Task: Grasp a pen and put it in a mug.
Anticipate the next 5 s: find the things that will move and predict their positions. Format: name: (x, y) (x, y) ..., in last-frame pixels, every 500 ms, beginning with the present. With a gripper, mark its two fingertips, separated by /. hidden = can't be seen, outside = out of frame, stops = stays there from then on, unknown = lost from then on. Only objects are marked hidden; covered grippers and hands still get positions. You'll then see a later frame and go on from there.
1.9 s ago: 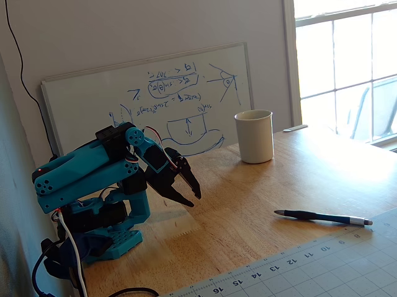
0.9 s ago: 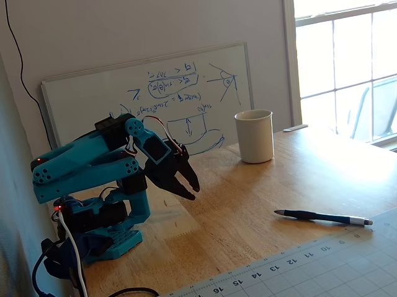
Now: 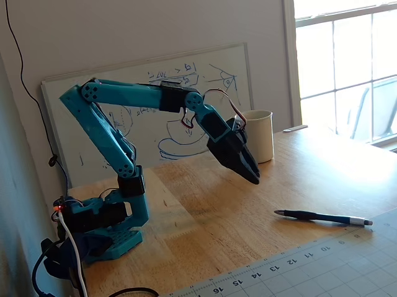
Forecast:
gripper: (258, 183)/(259, 180) (296, 193)/(296, 189) (311, 201)/(313, 189) (322, 215)/(324, 203) (321, 229)/(324, 217) (321, 228)/(322, 224) (321, 228)/(322, 224) (324, 202)/(324, 199) (328, 194)/(328, 190) (329, 196)/(330, 192) (330, 197)/(331, 186)

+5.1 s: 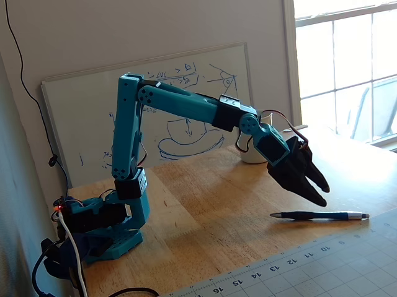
blue and silver pen: (320, 215) (320, 216) (320, 219) (319, 220) (317, 192) (308, 124) (296, 81) (267, 71) (243, 65) (218, 68) (217, 83)
gripper: (328, 204)/(329, 193) (321, 227)/(324, 215) (323, 228)/(324, 224) (323, 228)/(324, 224) (323, 200)/(324, 197) (318, 120)/(317, 118) (304, 83)/(302, 81) (272, 74)/(270, 73) (247, 68)/(246, 64) (217, 67)/(219, 65) (222, 93)/(225, 91)

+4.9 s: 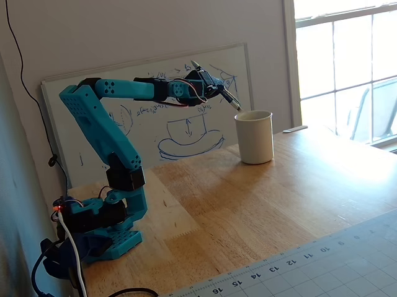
blue and silver pen: (216, 85) (220, 75) (234, 82) (240, 94) (250, 115) (254, 128) (254, 131) stops
gripper: (222, 91)/(224, 89) (225, 82)/(228, 80) (238, 89)/(241, 88) (243, 106)/(245, 105) (249, 112)/(260, 109) (253, 111)/(268, 107) (236, 99)/(252, 97) (234, 120)/(250, 111) (219, 149)/(224, 143) (200, 187)/(205, 182) (201, 210)/(206, 206)

